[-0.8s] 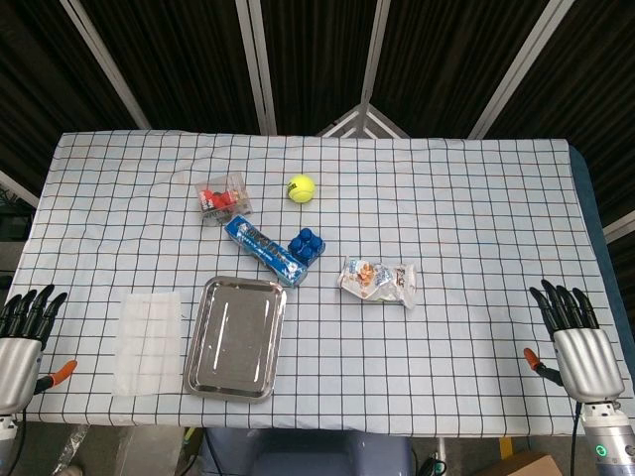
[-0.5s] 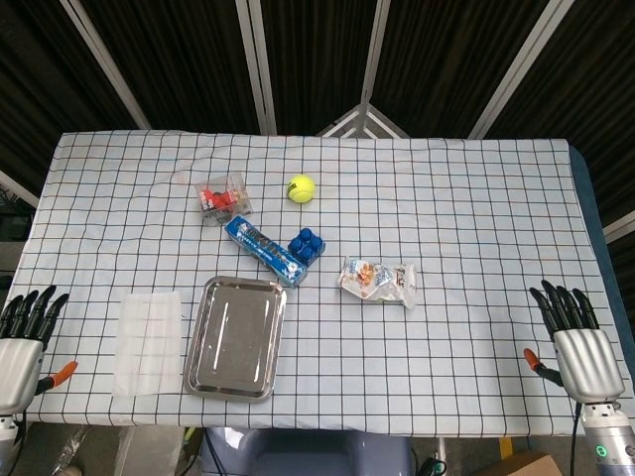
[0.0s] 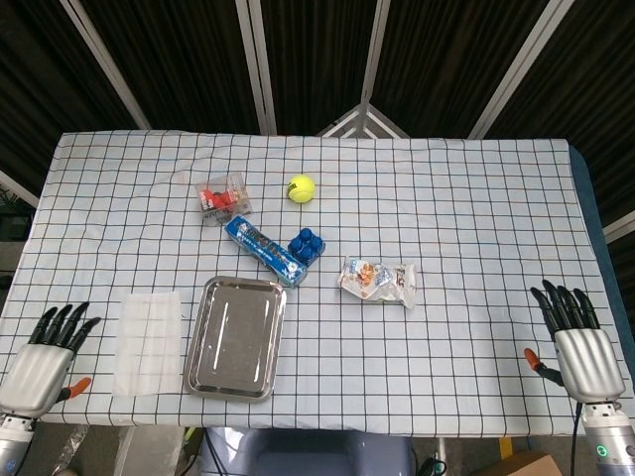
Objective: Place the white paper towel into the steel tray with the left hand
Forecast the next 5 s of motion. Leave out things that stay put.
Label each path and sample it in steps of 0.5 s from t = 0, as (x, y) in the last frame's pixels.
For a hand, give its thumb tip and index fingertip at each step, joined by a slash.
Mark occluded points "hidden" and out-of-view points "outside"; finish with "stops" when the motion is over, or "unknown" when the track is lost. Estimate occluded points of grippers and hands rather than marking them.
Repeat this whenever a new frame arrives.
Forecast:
white paper towel: (149, 343) (149, 343) (149, 343) (155, 334) (158, 331) (165, 315) (212, 323) (224, 333) (221, 340) (223, 337) (227, 335)
left robot hand: (90, 380)/(99, 319) (104, 414)/(125, 373) (111, 399)/(131, 363) (128, 388)/(143, 362) (136, 378)/(145, 361) (145, 340)/(149, 330) (200, 321)/(205, 313) (217, 360)/(226, 353) (206, 380)/(215, 376) (211, 380)/(221, 376) (218, 379)/(228, 376)

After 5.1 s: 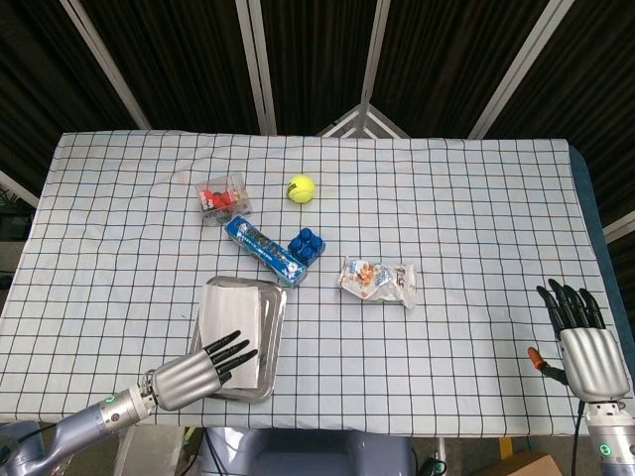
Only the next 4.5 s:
left robot hand: (219, 381)/(229, 378) (224, 389)/(238, 382) (220, 386)/(252, 368) (193, 364)/(228, 336) (186, 365)/(218, 331) (196, 362)/(230, 325) (204, 365)/(237, 332) (208, 365)/(241, 332) (209, 365)/(242, 331) (205, 354)/(238, 311)

